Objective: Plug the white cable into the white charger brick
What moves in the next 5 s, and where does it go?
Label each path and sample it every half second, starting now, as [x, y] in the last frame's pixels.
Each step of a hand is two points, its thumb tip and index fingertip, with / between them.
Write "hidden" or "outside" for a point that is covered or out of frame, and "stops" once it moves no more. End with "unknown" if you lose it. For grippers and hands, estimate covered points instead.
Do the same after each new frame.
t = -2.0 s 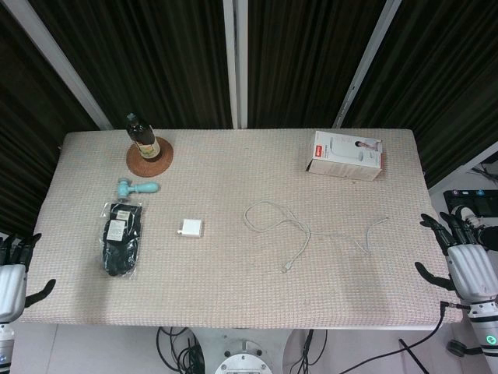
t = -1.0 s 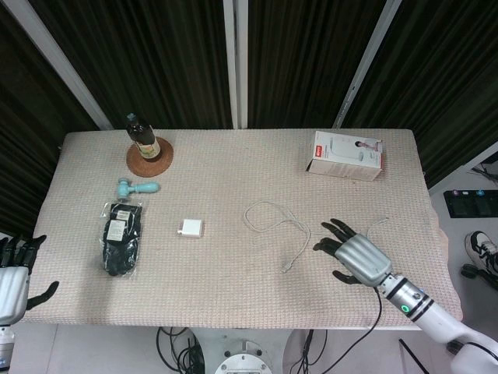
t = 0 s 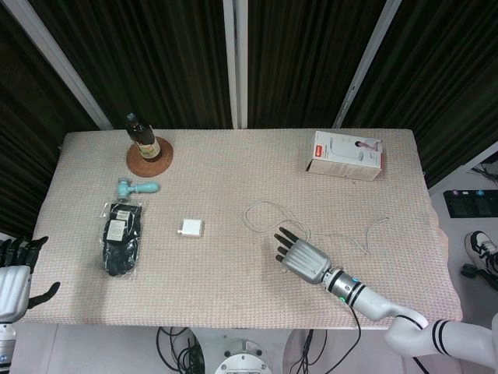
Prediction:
white cable: [305, 231] [305, 231] [305, 231] [306, 229] [308, 226] [313, 223] stops
left robot hand: [59, 283]/[47, 237] [60, 283]/[49, 238] [59, 284]/[48, 238] [71, 279]/[65, 233] [99, 267]/[106, 219] [150, 253]/[163, 213] [185, 243]/[197, 211] [188, 239]/[195, 213] [190, 238]/[193, 215] stops
right robot hand: [283, 266]/[276, 258] [282, 266]/[275, 258] [282, 266]/[275, 259] [287, 260]/[281, 253] [301, 246]/[295, 240] [320, 229]/[315, 222] [331, 220]/[326, 213] stops

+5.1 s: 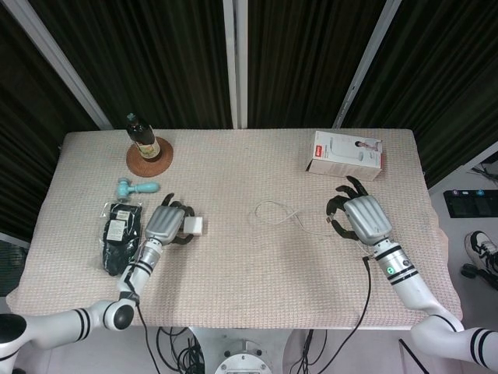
white charger brick: [192, 226] [200, 221] [204, 212] [212, 208] [216, 207] [218, 206] [217, 206] [219, 206] [220, 206] [204, 214] [203, 224]
white cable: [316, 222] [308, 223] [302, 222] [298, 222] stops
left robot hand: [192, 235]/[193, 214] [201, 231]/[197, 209] [206, 223]/[201, 201] [214, 220]/[208, 197] [218, 218]/[212, 195] [219, 217]/[213, 195] [217, 217]/[213, 194] [218, 217]/[215, 193] [219, 217]/[216, 194] [204, 224]/[202, 203] [195, 235]/[200, 202]
right robot hand: [333, 221]/[328, 215] [298, 221]/[294, 215] [261, 214]/[257, 208] [241, 208]/[237, 202] [236, 205]/[232, 198] [234, 205]/[230, 199] [233, 206]/[229, 200] [232, 206]/[228, 200] [234, 209]/[231, 201] [265, 214]/[258, 163] [307, 217]/[304, 164]

